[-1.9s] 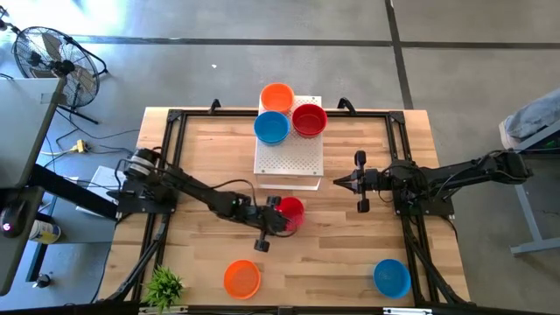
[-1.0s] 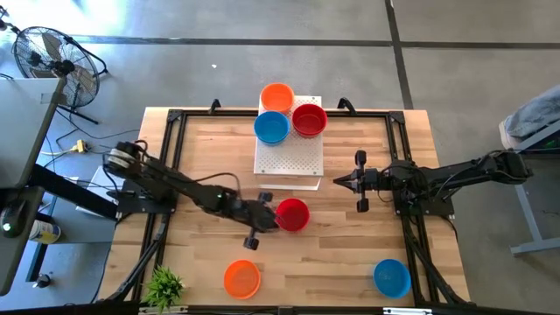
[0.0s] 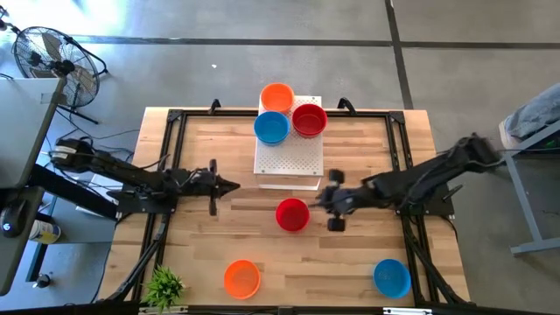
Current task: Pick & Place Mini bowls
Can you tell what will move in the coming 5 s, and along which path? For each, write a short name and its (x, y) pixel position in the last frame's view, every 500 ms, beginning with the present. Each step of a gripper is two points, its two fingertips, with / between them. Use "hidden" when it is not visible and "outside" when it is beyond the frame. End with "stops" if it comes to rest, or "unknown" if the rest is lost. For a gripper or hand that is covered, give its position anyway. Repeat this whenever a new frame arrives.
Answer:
red mini bowl: (292, 214) (292, 214) (297, 215) (305, 160) (308, 120) stops
robot's right gripper: (316, 203)/(317, 199) (309, 229)/(306, 223) (309, 229)/(309, 229) (304, 192)/(304, 192) (307, 132)/(307, 132) (308, 130)/(308, 130) (307, 132)/(307, 127) (304, 131)/(304, 130) (290, 159)/(290, 159) (324, 200)/(324, 200) (361, 233)/(361, 233)

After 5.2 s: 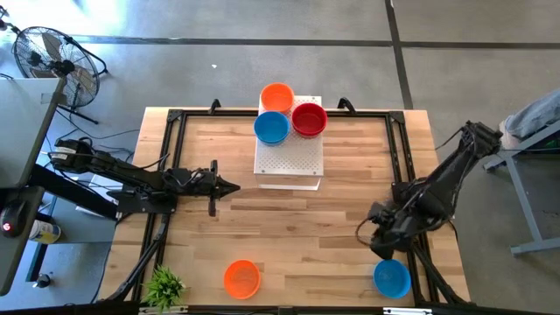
blue mini bowl: (392, 278) (392, 278) (380, 275) (335, 254) (284, 225) (270, 219) (270, 219) (270, 219) (270, 219) (270, 219) (262, 210)
robot's left gripper: (240, 188)/(240, 188) (240, 188)/(240, 188) (240, 189)/(240, 189) (240, 190)/(240, 190) (240, 190)/(240, 190) (240, 190)/(240, 190) (240, 194)/(240, 194) (249, 206)/(249, 206) (258, 215)/(257, 221) (261, 226)/(257, 234) (257, 231)/(257, 232)
robot's right gripper: (371, 241)/(372, 237) (385, 266)/(387, 258) (385, 267)/(385, 262) (347, 236)/(347, 236) (290, 212)/(290, 212) (281, 208)/(282, 208) (283, 209)/(284, 207) (302, 202)/(302, 201) (318, 192)/(318, 192) stops

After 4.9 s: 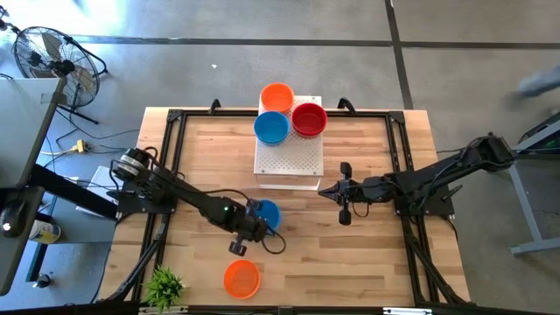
blue mini bowl: (264, 216) (255, 188) (258, 125) (267, 120) (269, 125) stops
orange mini bowl: (242, 279) (242, 279) (242, 279) (242, 279) (242, 279) (242, 279) (242, 279) (242, 279) (242, 279) (242, 279) (235, 239)
robot's left gripper: (259, 229)/(257, 232) (252, 218)/(252, 218) (259, 128)/(259, 128) (273, 132)/(273, 132) (273, 132)/(274, 136) (271, 131)/(271, 134) (281, 178)/(281, 178) (261, 227)/(261, 227) (250, 254)/(249, 258) (244, 257)/(243, 264) (236, 227)/(236, 227)

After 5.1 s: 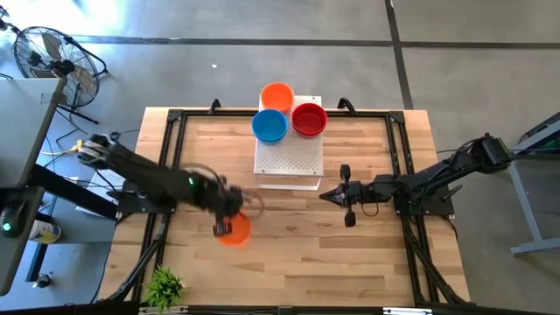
orange mini bowl: (233, 228) (229, 155) (232, 137) (231, 139) (229, 140) (227, 142) (227, 142) (227, 142) (228, 134) (231, 97) (243, 79)
robot's left gripper: (234, 212)/(234, 212) (219, 145)/(219, 145) (222, 128)/(222, 128) (220, 131)/(220, 131) (217, 132)/(219, 133) (218, 130)/(219, 130) (231, 145)/(231, 147) (230, 149)/(232, 156) (230, 151)/(230, 151) (225, 124)/(225, 124) (248, 83)/(248, 83)

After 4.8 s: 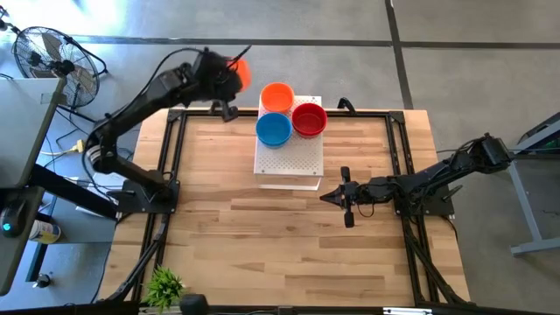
orange mini bowl: (233, 75) (260, 85) (276, 91) (276, 92) stops
robot's left gripper: (237, 90)/(237, 90) (270, 99)/(270, 99) (275, 108)/(275, 108) (275, 105)/(274, 106) (275, 105)/(274, 109) (273, 103)/(273, 106) (275, 107)/(275, 107) (277, 106)/(277, 106) (280, 106)/(280, 106) (284, 116)/(284, 116) (289, 107)/(289, 107)

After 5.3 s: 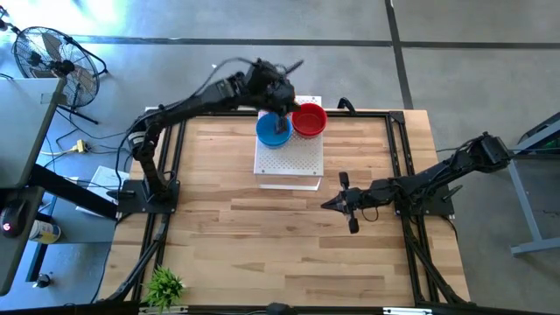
robot's left gripper: (300, 105)/(300, 105) (274, 130)/(274, 130) (247, 147)/(247, 147) (234, 153)/(234, 153) (224, 157)/(224, 157) stops
robot's right gripper: (321, 207)/(321, 207) (322, 206)/(322, 206) (338, 174)/(338, 174) (351, 164)/(351, 164) (349, 164)/(349, 164) (357, 157)/(357, 157) (358, 148)/(358, 148) stops

